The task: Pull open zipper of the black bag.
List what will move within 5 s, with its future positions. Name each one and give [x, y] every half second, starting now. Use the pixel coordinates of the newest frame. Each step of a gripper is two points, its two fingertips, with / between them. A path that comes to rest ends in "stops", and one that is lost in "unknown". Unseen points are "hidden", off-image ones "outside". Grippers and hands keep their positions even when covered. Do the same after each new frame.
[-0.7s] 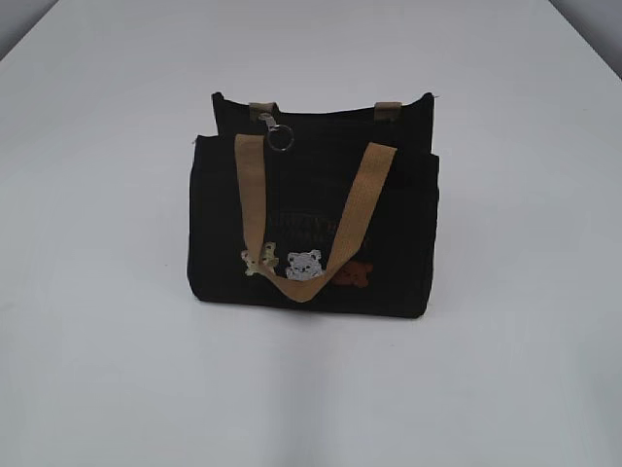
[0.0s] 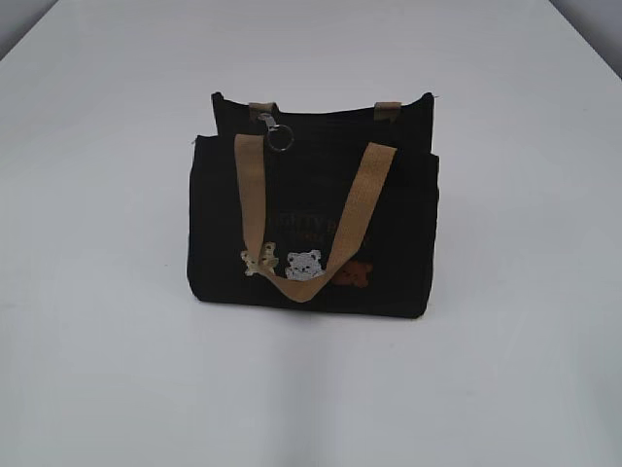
black tote bag with tan straps: [314, 208] [314, 208] [314, 208] [314, 208] [309, 206] [292, 204] [289, 212] stops
robot's left gripper: outside outside [95, 118]/[115, 139] [170, 169]/[188, 206] [231, 178]/[234, 182] [210, 184]/[213, 187] [207, 196]/[210, 200] [207, 196]/[210, 200] [206, 196]/[209, 200] [155, 220]/[182, 222] [11, 205]/[38, 205]
robot's right gripper: outside outside outside outside outside [412, 130]/[439, 87] [226, 145]/[244, 108] [250, 121]/[250, 121] [426, 147]/[426, 146] [449, 165]/[489, 154] outside

